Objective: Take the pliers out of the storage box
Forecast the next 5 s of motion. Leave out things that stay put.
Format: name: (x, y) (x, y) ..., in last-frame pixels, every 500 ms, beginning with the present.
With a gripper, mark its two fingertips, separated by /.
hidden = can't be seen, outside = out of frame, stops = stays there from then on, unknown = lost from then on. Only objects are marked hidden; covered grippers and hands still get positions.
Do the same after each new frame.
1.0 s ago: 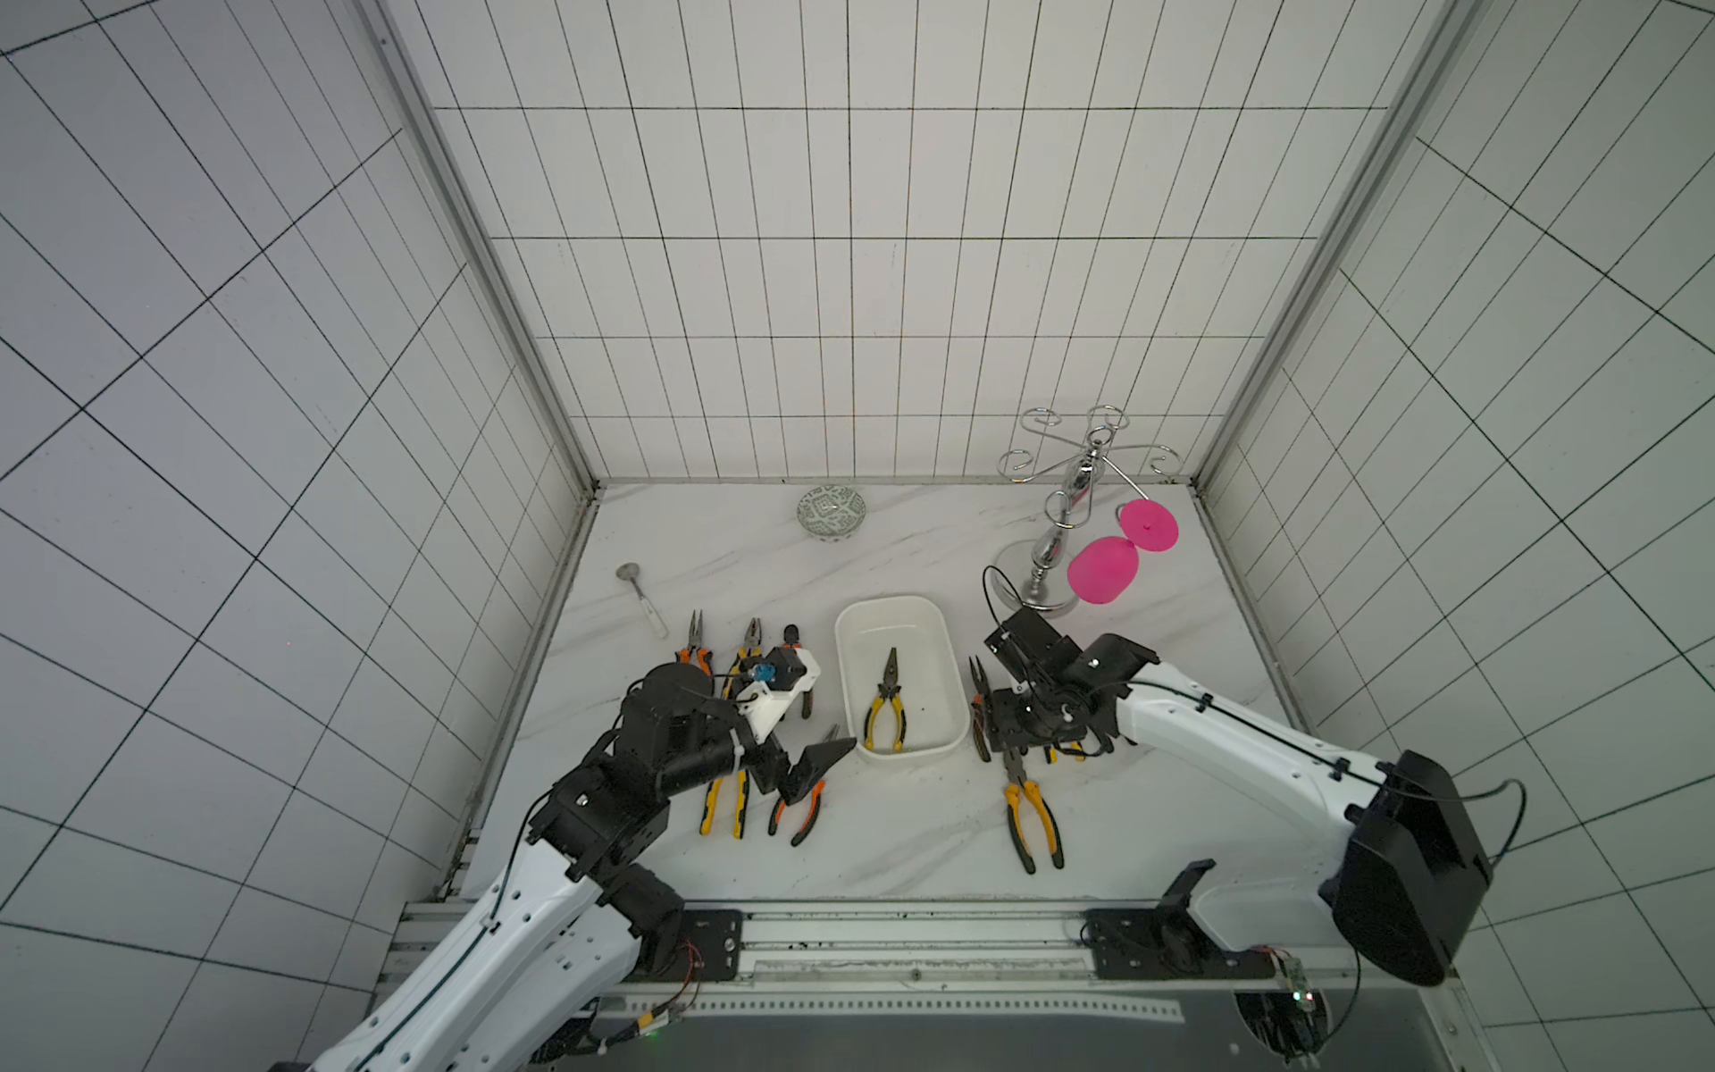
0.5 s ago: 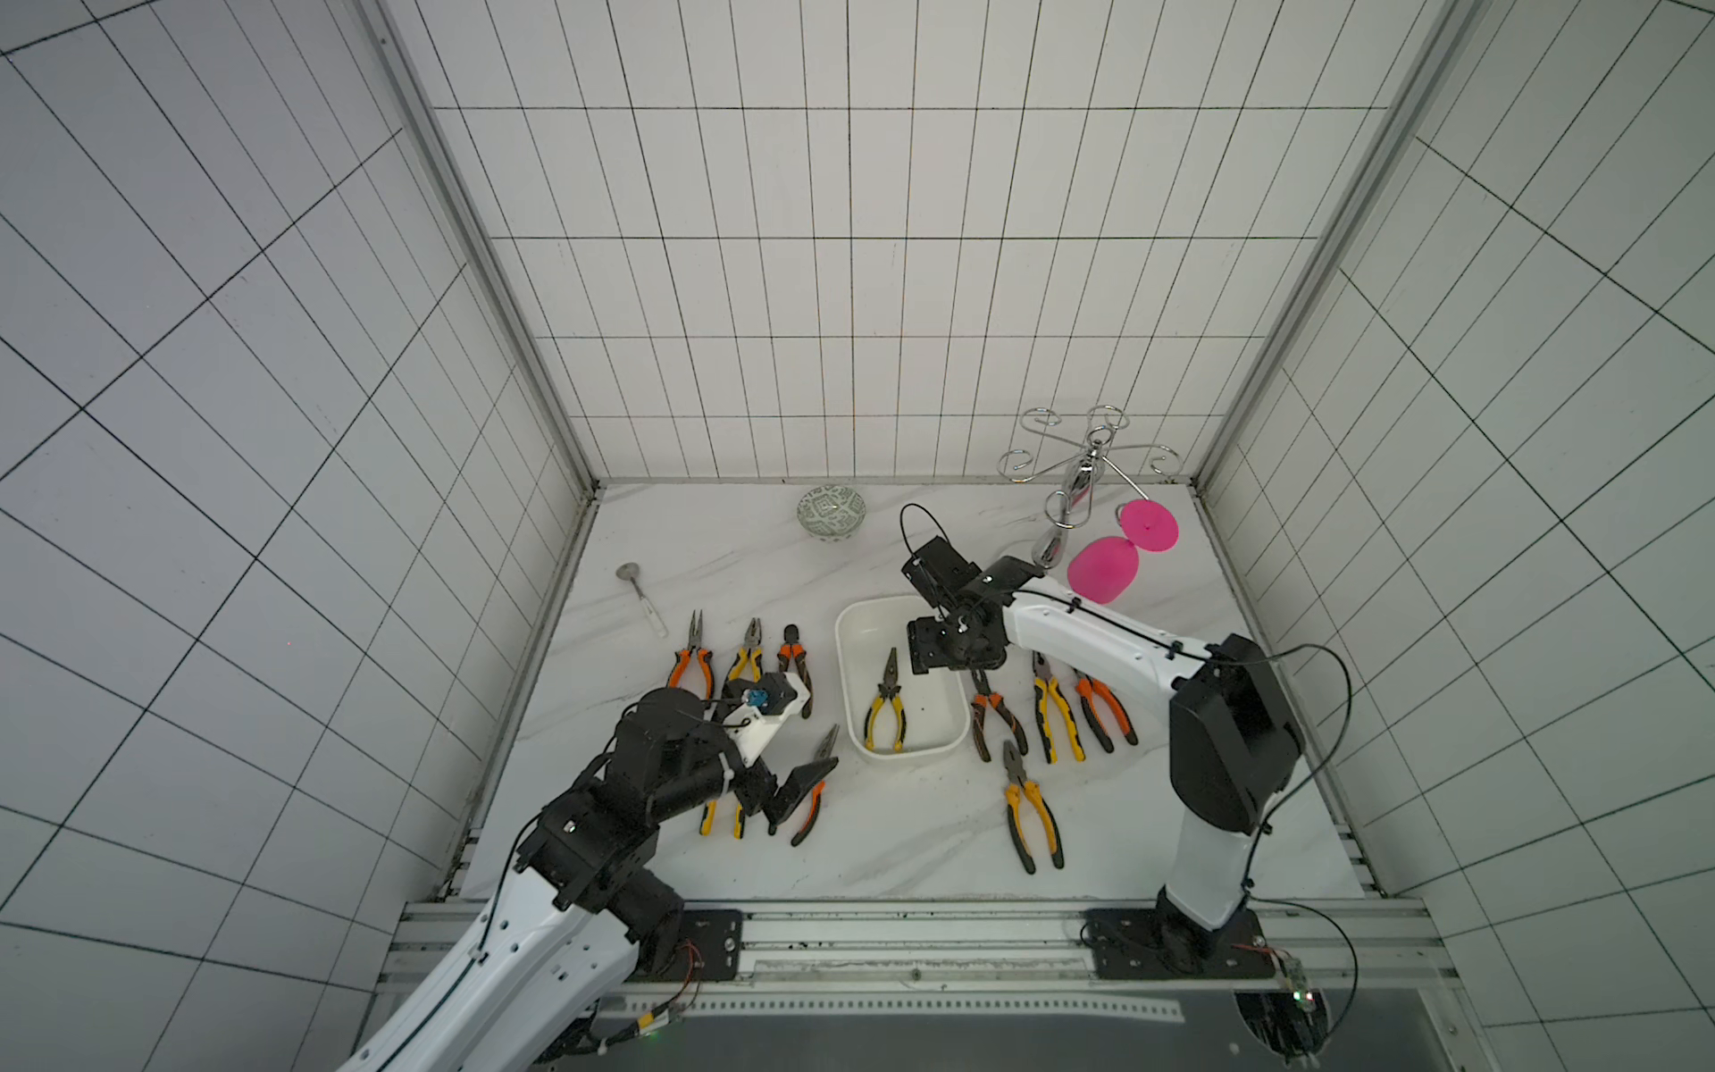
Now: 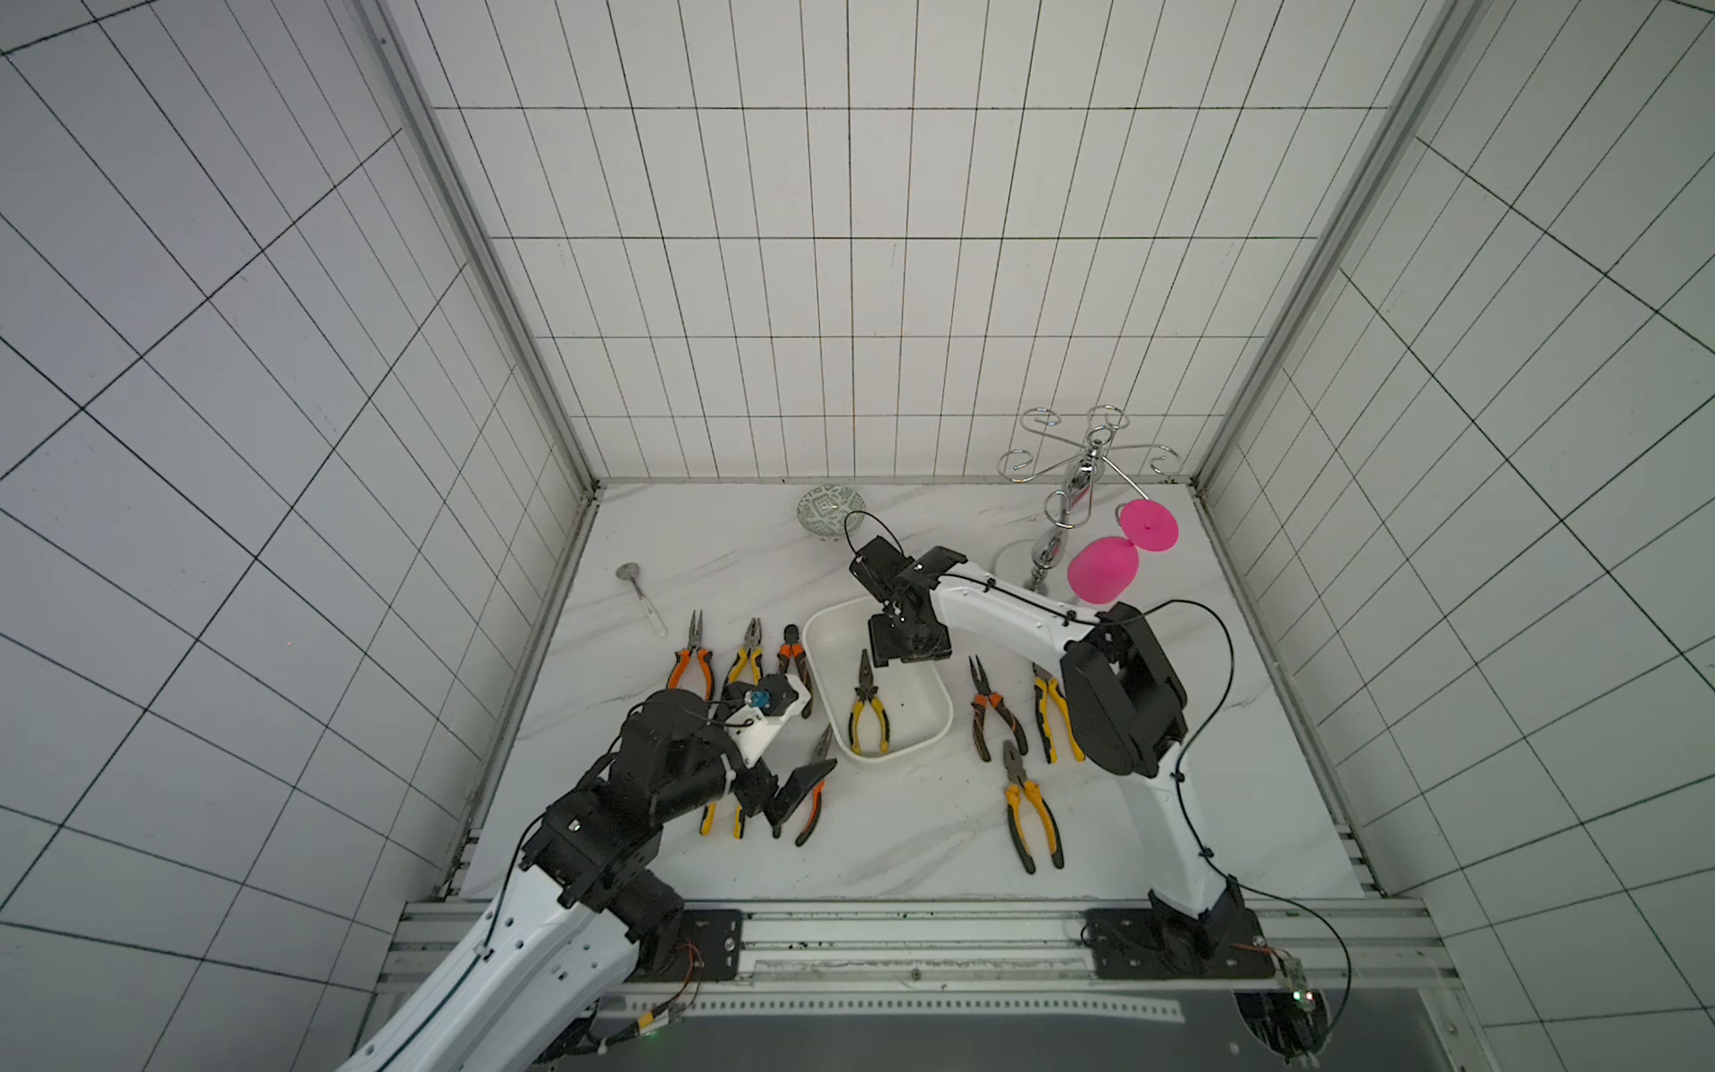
yellow and black needle-nose pliers: (868, 705) (866, 708) (866, 708) (867, 706) (872, 696) (877, 687) (888, 673) (928, 665) (1052, 736) (1101, 783) (1109, 795)
robot's left gripper: (789, 698)/(833, 763) (784, 700)/(829, 765) (774, 711)/(820, 777) (773, 713)/(818, 779) (773, 713)/(818, 779) (773, 713)/(819, 778) (780, 711)/(824, 776) (797, 705)/(838, 771) (821, 695)/(857, 765) (837, 699)/(869, 773) (836, 696)/(870, 769)
robot's right gripper: (884, 657)/(925, 652) (878, 626)/(926, 619) (854, 678)/(891, 669) (851, 676)/(875, 671) (856, 677)/(868, 675) (861, 659)/(873, 657) (874, 632)/(886, 630) (912, 595)/(926, 594) (1057, 677)/(1072, 679) (1134, 752)/(1146, 763) (1134, 772)/(1143, 784)

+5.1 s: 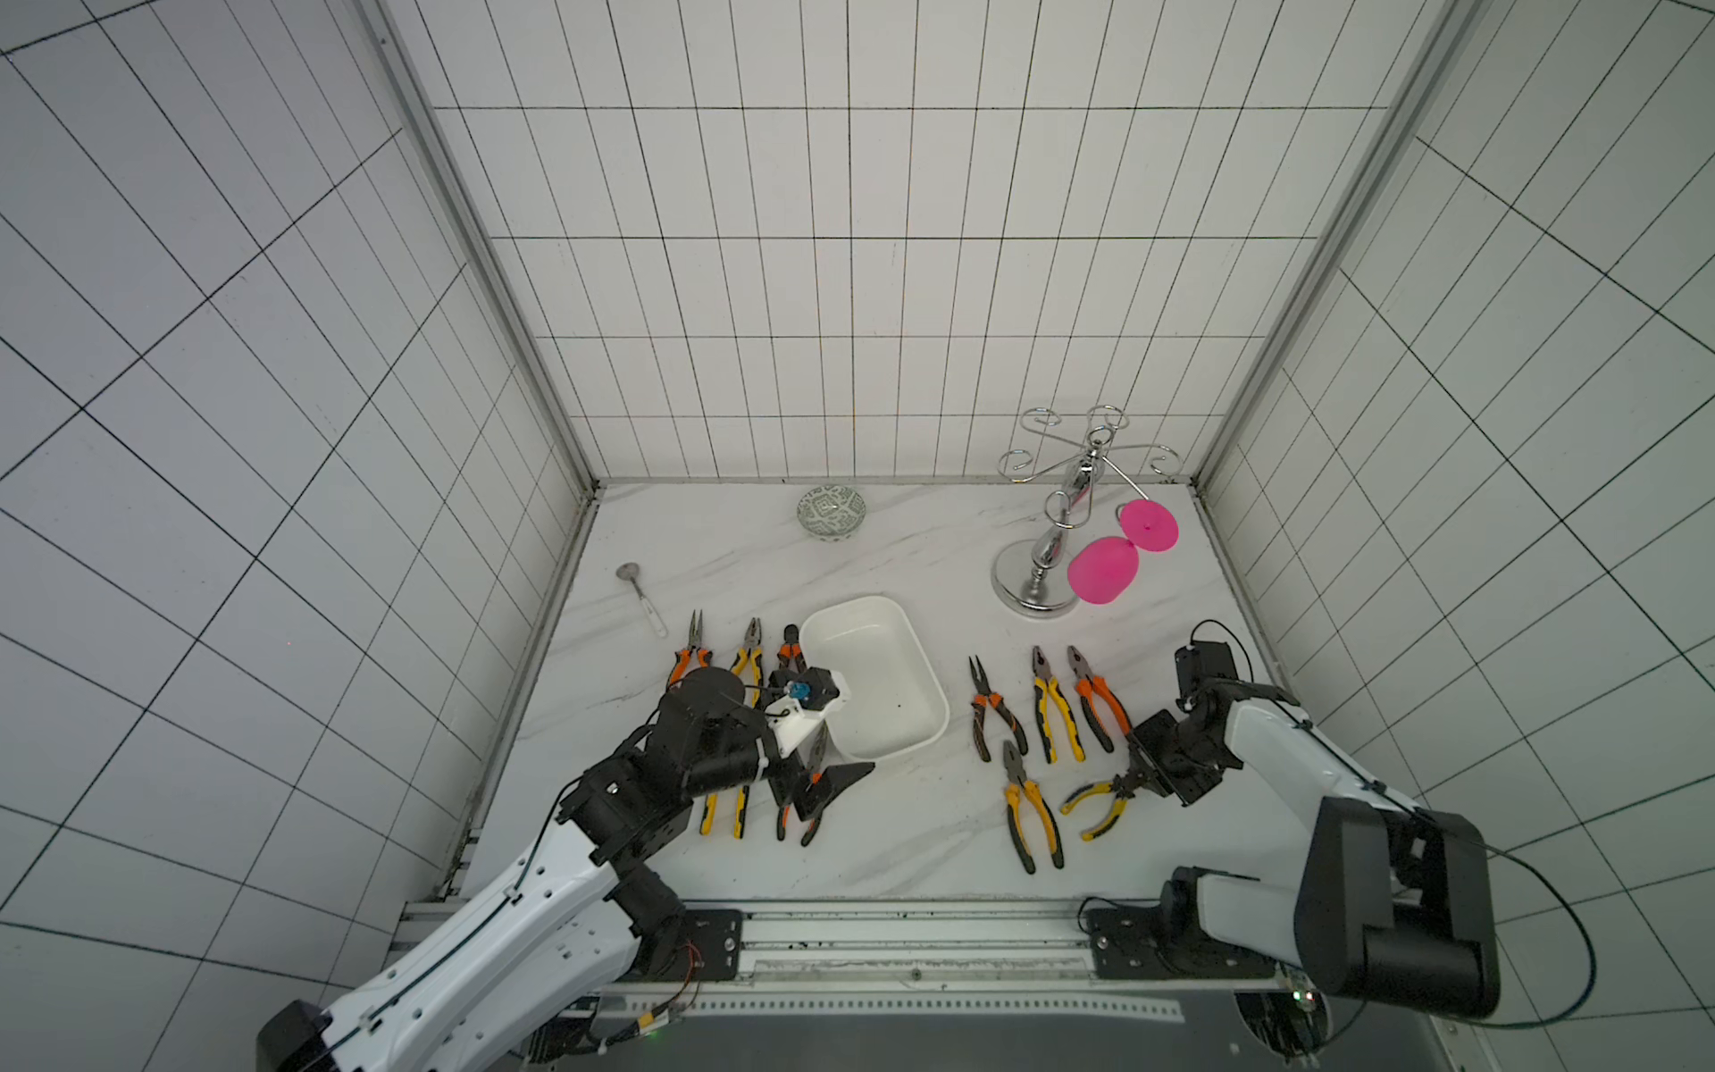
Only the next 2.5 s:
robot's left gripper: (836, 693)/(871, 765) (785, 657)/(843, 704) (685, 650)/(757, 657) (649, 649)/(717, 643) (650, 608)/(715, 600) (646, 608)/(710, 597)
robot's right gripper: (1133, 770)/(1142, 783) (1140, 710)/(1194, 763) (1151, 615)/(1217, 642) (1144, 618)/(1210, 638) (1139, 616)/(1203, 635) (1130, 621)/(1194, 636)

